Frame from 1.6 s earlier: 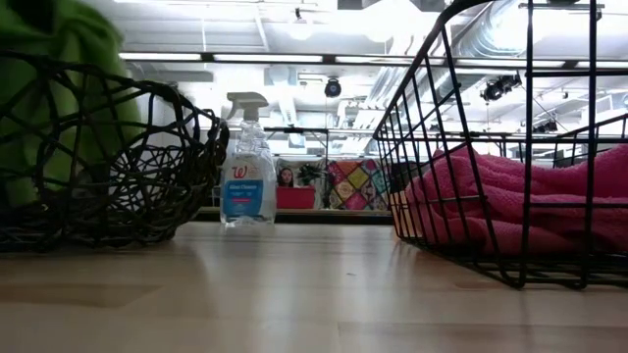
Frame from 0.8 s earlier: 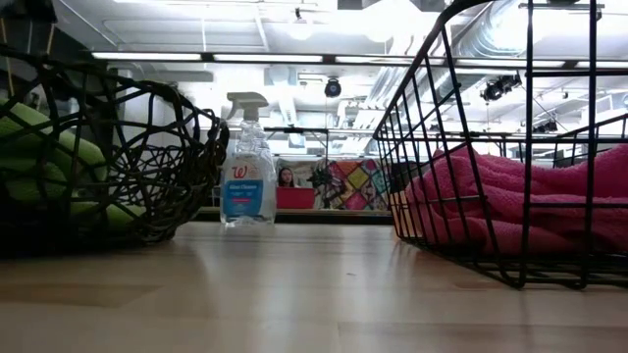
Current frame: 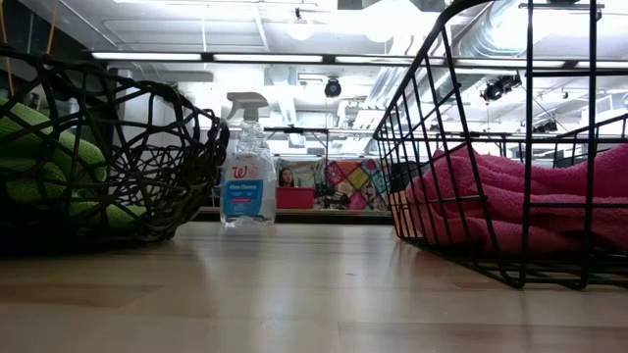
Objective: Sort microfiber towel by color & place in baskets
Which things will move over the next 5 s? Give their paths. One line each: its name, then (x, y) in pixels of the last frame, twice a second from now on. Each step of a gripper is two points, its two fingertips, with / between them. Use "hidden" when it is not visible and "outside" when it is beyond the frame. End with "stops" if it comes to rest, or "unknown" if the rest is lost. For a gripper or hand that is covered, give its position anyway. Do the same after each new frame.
teal microfiber towel: hidden hidden hidden hidden (247, 57) (268, 59) (293, 63) (340, 63) (416, 78) (460, 117) (461, 137)
robot's right gripper: outside/(455, 6) outside/(456, 7) outside/(456, 7) outside/(456, 7) outside outside outside outside (408, 35)/(408, 35) (454, 93)/(454, 93) (446, 107)/(446, 107)

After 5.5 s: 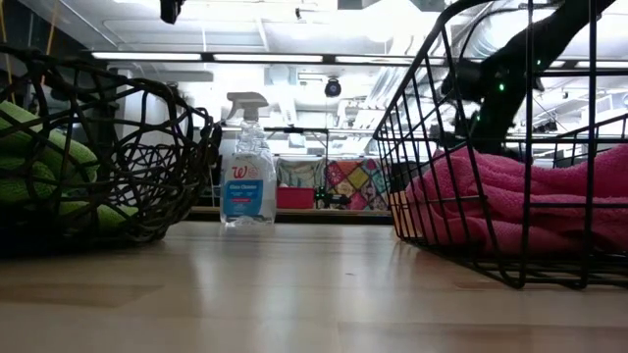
green microfiber towel: (49, 172) (49, 172) (49, 172) (49, 172) (49, 172) (49, 172) (49, 172) (55, 173) (65, 176) stops
round dark woven basket: (99, 154) (99, 154) (99, 154) (99, 154) (99, 154) (99, 154) (99, 154) (103, 157) (109, 161) stops
robot's right gripper: (460, 186)/(460, 186) (459, 213)/(463, 214) (424, 167)/(445, 173) (421, 158)/(442, 166) (420, 54)/(430, 79) (451, 3)/(456, 40) (432, 30)/(439, 56) (430, 40)/(438, 64) stops

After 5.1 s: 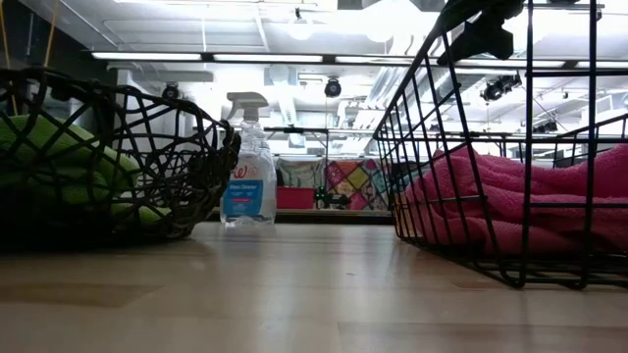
green microfiber towel: hidden hidden (103, 48) (91, 110) (102, 140) (96, 147) (93, 134) (94, 145) (99, 153) (105, 159) (110, 163)
robot's left gripper: outside outside outside (109, 17)/(109, 17) (83, 49)/(83, 49) (55, 88)/(55, 88) (70, 48)/(72, 21) (51, 49)/(52, 4) (109, 40)/(114, 10) (93, 91)/(88, 80) (102, 135)/(109, 133)

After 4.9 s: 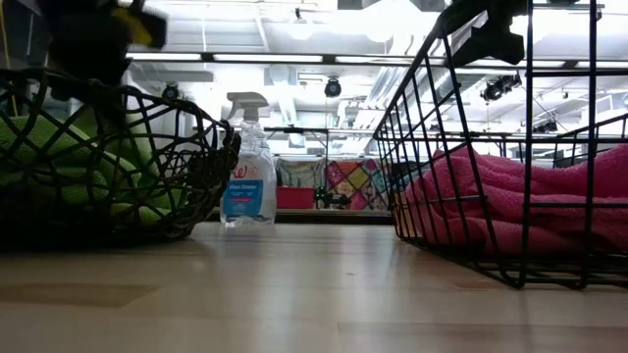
rectangular black wire basket: (512, 152) (512, 152) (512, 152) (513, 150) (515, 147) (516, 143) (509, 139) (508, 147) (510, 154) stops
pink microfiber towels: (520, 203) (520, 203) (520, 203) (520, 201) (521, 199) (522, 196) (515, 187) (517, 198) (521, 209) stops
robot's left gripper: (118, 108)/(125, 106) (88, 165)/(102, 155) (161, 31)/(175, 5) (190, 15)/outside (195, 20)/outside (198, 19)/outside (201, 15)/outside (202, 14)/outside (202, 14)/outside (202, 14)/outside (200, 7)/outside
robot's right gripper: (438, 42)/(448, 68) (437, 41)/(448, 68) (422, 20)/(432, 51) (585, 4)/(582, 53) outside outside outside outside outside outside outside

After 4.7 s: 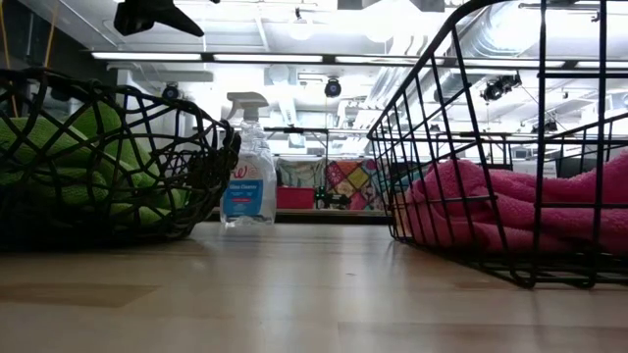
green microfiber towel: hidden hidden hidden (318, 60) (219, 83) (152, 106) (136, 130) (131, 142) (133, 147) (135, 151) (135, 154)
robot's left gripper: (202, 13)/outside outside outside outside outside outside outside outside (180, 96)/(181, 83) (186, 46)/(186, 43) outside
robot's right gripper: outside outside outside outside outside (147, 14)/(155, 34) outside/(174, 46) (337, 41)/(331, 76) outside/(453, 23) outside/(466, 11) outside

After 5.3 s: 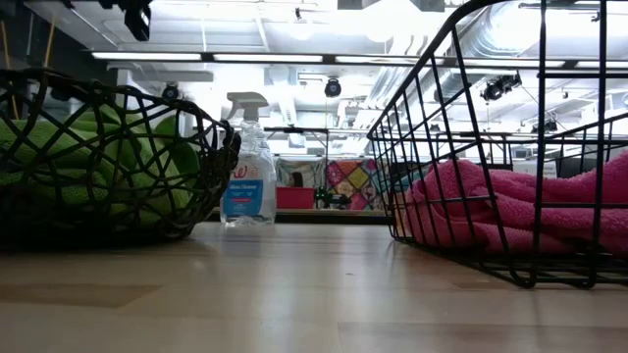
robot's left gripper: outside (168, 26)/(168, 26) (164, 39)/(164, 39) stops
robot's right gripper: outside outside outside/(469, 4) outside (502, 18)/(502, 19) (509, 50)/(509, 50) (500, 61)/(500, 61) (499, 75)/(499, 75) stops

